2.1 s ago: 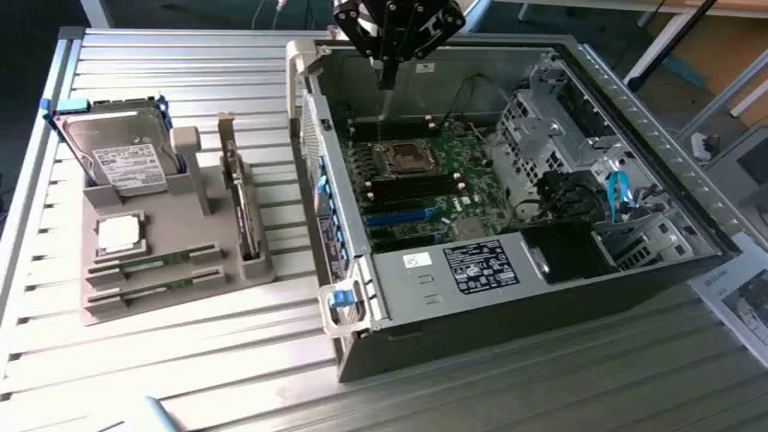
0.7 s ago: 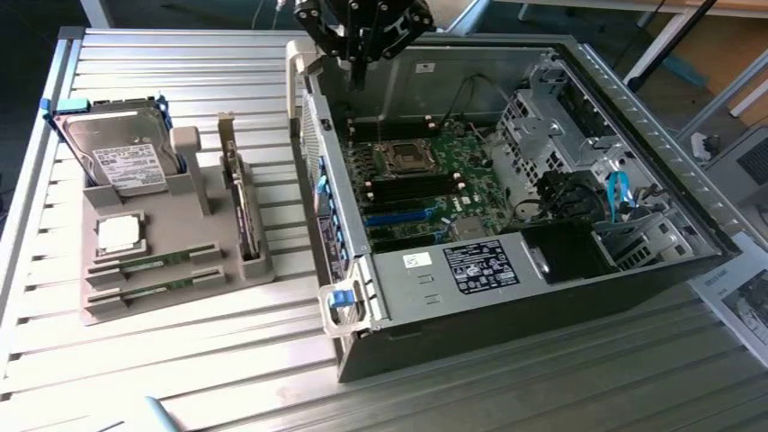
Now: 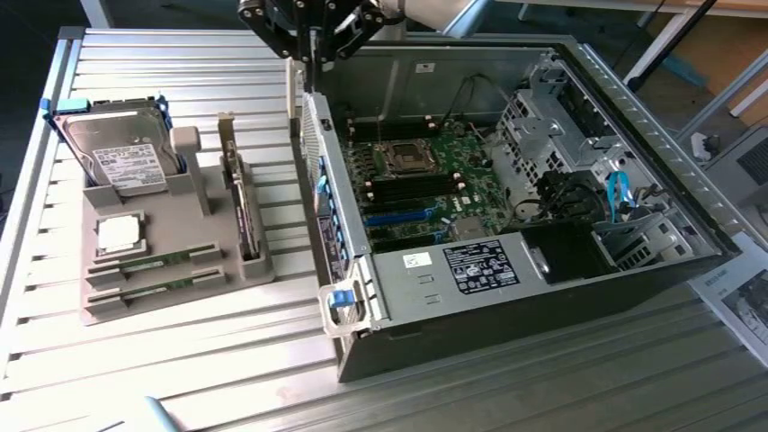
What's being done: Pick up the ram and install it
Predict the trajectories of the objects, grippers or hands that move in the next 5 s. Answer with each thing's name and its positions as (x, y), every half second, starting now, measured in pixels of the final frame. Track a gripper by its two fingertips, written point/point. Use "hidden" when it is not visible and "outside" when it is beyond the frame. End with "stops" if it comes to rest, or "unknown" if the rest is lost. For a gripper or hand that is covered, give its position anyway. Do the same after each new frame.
gripper: (292, 131)/(288, 131) (268, 130)/(264, 130) (239, 129)/(235, 129) (218, 128)/(213, 128) (192, 127)/(187, 127) (154, 126)/(150, 126) (133, 125)/(128, 125) (129, 125)/(124, 125) (128, 127)/(123, 126) (118, 140)/(113, 139) (104, 159)/(99, 159)

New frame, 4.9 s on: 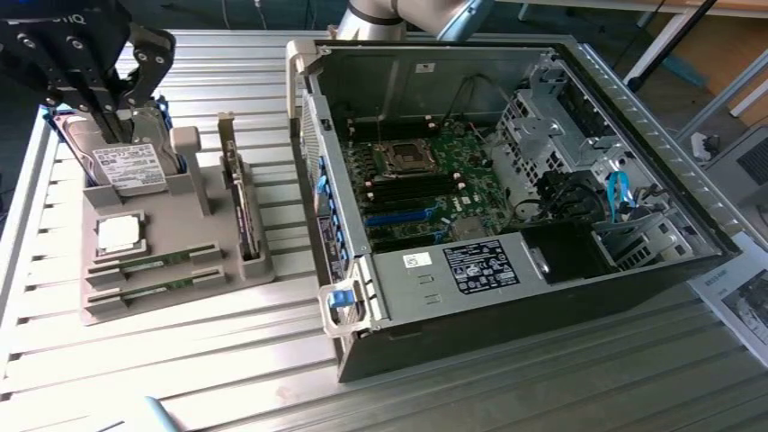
gripper: (107, 155)/(102, 155) (88, 180)/(83, 180) (74, 199)/(69, 199) (63, 214)/(57, 213) stops

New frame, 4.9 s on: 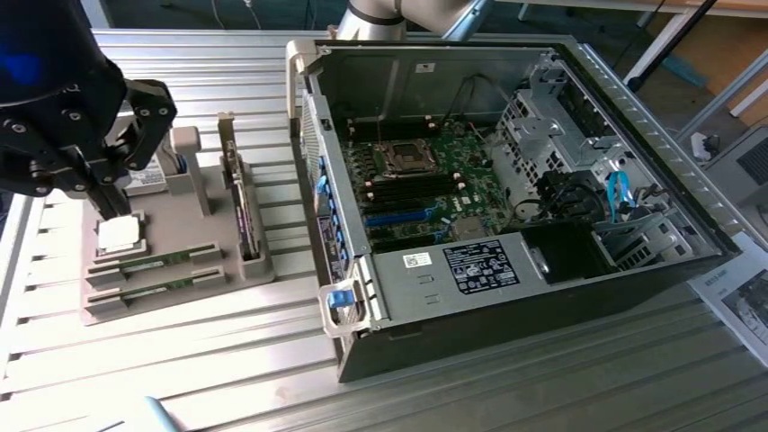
gripper: (69, 213)/(62, 214) (71, 212)/(65, 214) (73, 212)/(67, 214) (75, 212)/(68, 214) (76, 212)/(70, 214) (78, 212)/(72, 215) (79, 212)/(73, 215) (80, 212)/(75, 216) stops

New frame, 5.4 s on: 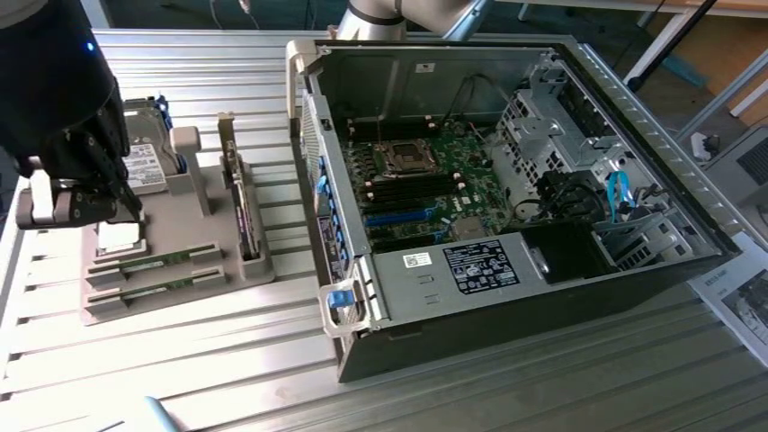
gripper: (86, 218)/(82, 222) (92, 227)/(89, 231) (98, 236)/(95, 240) (104, 245)/(101, 249) (110, 253)/(107, 257) (116, 262)/(114, 266) (121, 269)/(119, 273) (125, 274)/(123, 278) (129, 281)/(127, 285) (134, 287)/(132, 291) (139, 294)/(137, 298)

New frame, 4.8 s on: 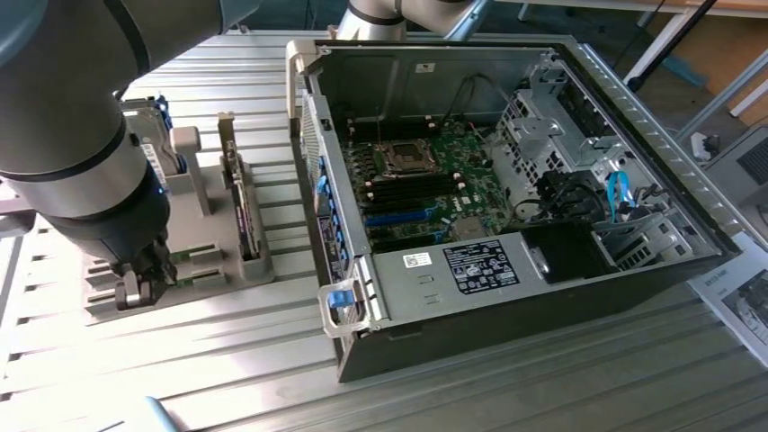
gripper: (137, 292)/(136, 296) (142, 299)/(140, 302) (143, 301)/(142, 305) (145, 298)/(141, 308) (146, 293)/(139, 312) (143, 294)/(136, 313) (145, 291)/(138, 310) (145, 290)/(139, 308) (146, 293)/(140, 311) (145, 296)/(141, 307) (143, 300)/(143, 303)

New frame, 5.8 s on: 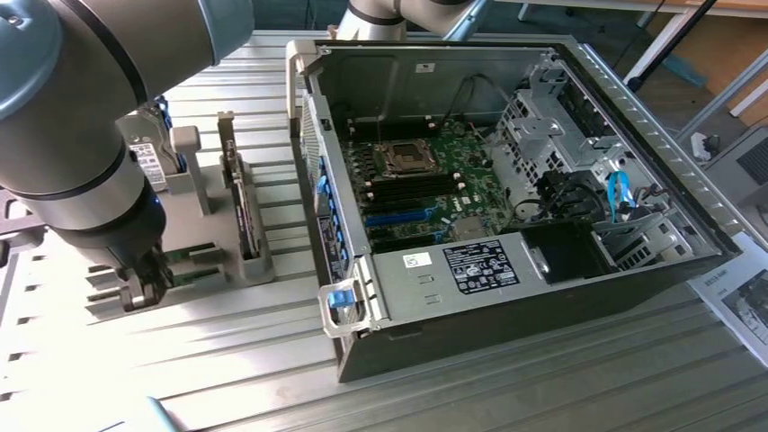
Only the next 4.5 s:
green RAM stick: (154, 284) (151, 280) (148, 275) (145, 271) (142, 266) (137, 260) (130, 251) (122, 241) (114, 231) (109, 224)
gripper: (143, 299)/(142, 302) (139, 294)/(138, 296) (135, 288)/(134, 290) (130, 280)/(129, 283) (126, 274)/(125, 277) (121, 268)/(120, 270) (116, 260)/(115, 262) (107, 247)/(106, 250) (99, 236)/(98, 239) (91, 225)/(90, 228)

